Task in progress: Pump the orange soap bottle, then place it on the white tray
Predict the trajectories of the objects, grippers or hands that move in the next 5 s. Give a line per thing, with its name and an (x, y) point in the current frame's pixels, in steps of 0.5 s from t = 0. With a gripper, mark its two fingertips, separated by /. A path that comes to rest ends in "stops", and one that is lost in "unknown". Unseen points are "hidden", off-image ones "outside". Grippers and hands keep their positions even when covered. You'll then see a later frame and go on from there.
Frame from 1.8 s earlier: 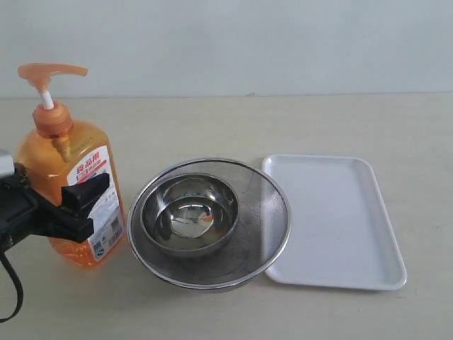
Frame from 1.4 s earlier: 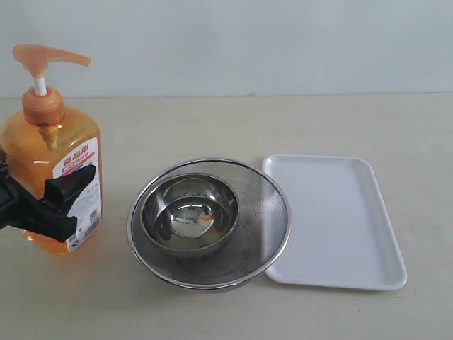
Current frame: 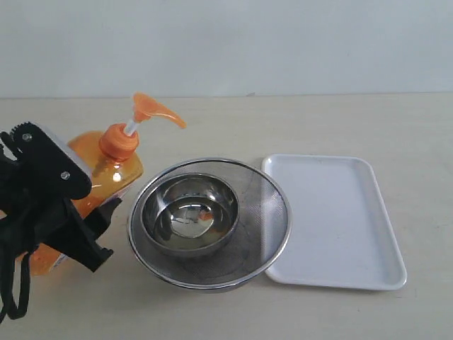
robot's left gripper: (71, 164)/(110, 200) (62, 160)/(103, 195) (65, 159)/(105, 194) (65, 159)/(106, 194) (65, 159)/(106, 194) (65, 159)/(106, 194) (67, 158)/(107, 194) (67, 158)/(107, 194) (66, 156)/(106, 191) (70, 164)/(108, 199) (68, 161)/(107, 195)
robot's right gripper: outside outside outside outside (362, 94)/(362, 94) (276, 58)/(276, 58) (223, 9)/(223, 9) (195, 62)/(195, 62) (167, 111)/(168, 111) (174, 52)/(174, 52) (151, 78)/(151, 78)

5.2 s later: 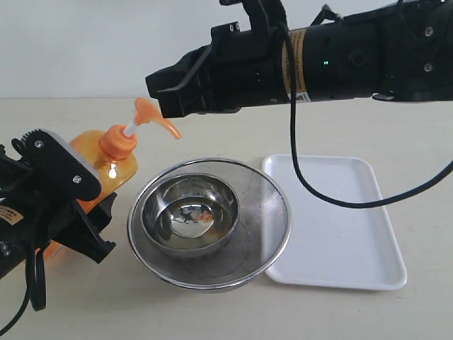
orange soap pump bottle: (84, 186) (84, 186) (83, 187) (81, 188) (81, 188) (74, 189) (80, 189) (87, 189) stops
robot's left gripper: (68, 161)/(107, 195) (69, 160)/(107, 195) (69, 160)/(108, 194) (69, 161)/(107, 195) (70, 160)/(109, 195) (64, 161)/(104, 194) (63, 162)/(102, 196) (74, 157)/(113, 191) (78, 157)/(117, 191) stops
robot's right gripper: (155, 79)/(155, 79) (155, 87)/(156, 87) (152, 91)/(152, 91) (151, 107)/(151, 107) (147, 110)/(147, 110) (134, 118)/(134, 117) (138, 123)/(138, 123) (139, 96)/(139, 96) (163, 82)/(163, 82) (157, 99)/(158, 99) (163, 89)/(163, 89)

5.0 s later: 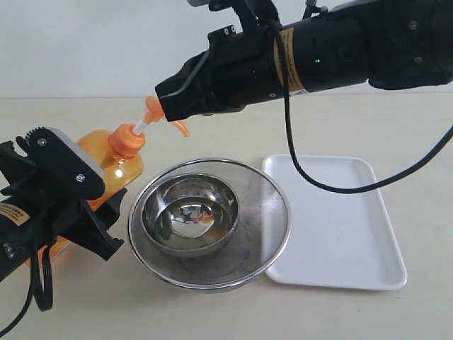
orange soap pump bottle: (89, 188) (84, 188) (71, 194) (84, 193) (82, 188) (80, 183) (64, 148) (96, 103) (202, 42) (297, 75) (346, 118)
robot's left gripper: (79, 157)/(117, 191) (77, 157)/(115, 191) (66, 159)/(106, 192) (80, 155)/(119, 189) (73, 152)/(115, 183) (64, 147)/(114, 162) (44, 133)/(98, 142) (55, 59)/(111, 69) outside (294, 36)/(343, 53) (337, 73)/(383, 91)
robot's right gripper: (163, 89)/(163, 89) (151, 104)/(151, 104) (140, 125)/(140, 124) (128, 117)/(128, 117) (203, 19)/(239, 16) (301, 126)/(338, 121) (378, 130)/(378, 130) (398, 132)/(398, 132) (441, 122)/(441, 122) outside outside

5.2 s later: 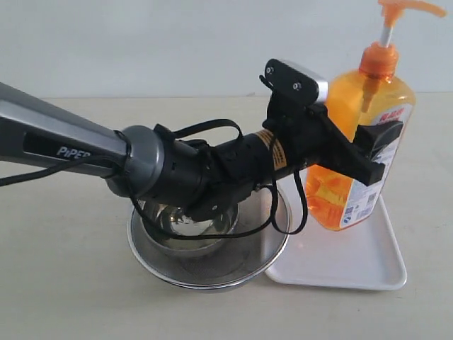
orange soap pump bottle: (362, 136) (357, 155) (357, 159) (357, 159) (352, 158) (352, 161) (356, 164) stops
robot's left gripper: (351, 101)/(394, 125) (350, 125)/(391, 151) (353, 126)/(393, 152) (356, 116)/(400, 146) (352, 104)/(398, 133) (355, 98)/(402, 130) (359, 70)/(425, 108) (326, 65)/(394, 100) (264, 70)/(334, 114) (149, 181)/(201, 255) (113, 181)/(164, 258)
robot's right gripper: outside outside outside outside outside outside outside outside outside (407, 122)/(407, 122) (401, 125)/(401, 125)

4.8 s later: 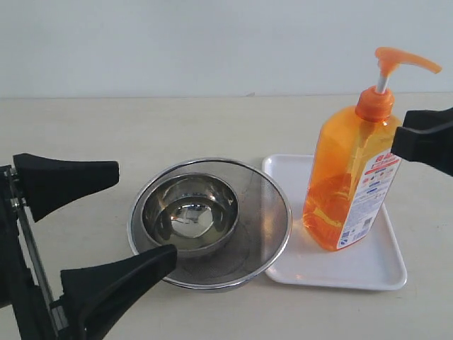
robot's left gripper: (119, 176)/(171, 254) (113, 184)/(164, 260) (113, 184)/(164, 260) (113, 184)/(164, 260) (113, 184)/(164, 260) outside/(36, 166) outside outside outside outside outside
robot's right gripper: (411, 120)/(411, 120) (401, 125)/(401, 125) (402, 125)/(402, 125) (402, 125)/(402, 125) (403, 124)/(403, 124) (405, 123)/(405, 123) stops

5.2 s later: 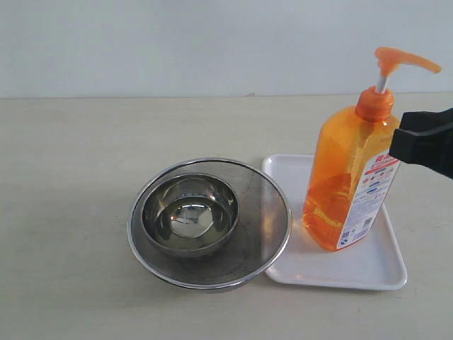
robot's right gripper: (407, 122)/(407, 122) (407, 122)/(407, 122) (407, 122)/(407, 122) (407, 122)/(407, 122) (407, 122)/(407, 122) (414, 119)/(415, 119) (370, 144)/(371, 144) (433, 167)/(433, 167) (444, 161)/(444, 161) (443, 166)/(443, 166) (405, 155)/(405, 155)

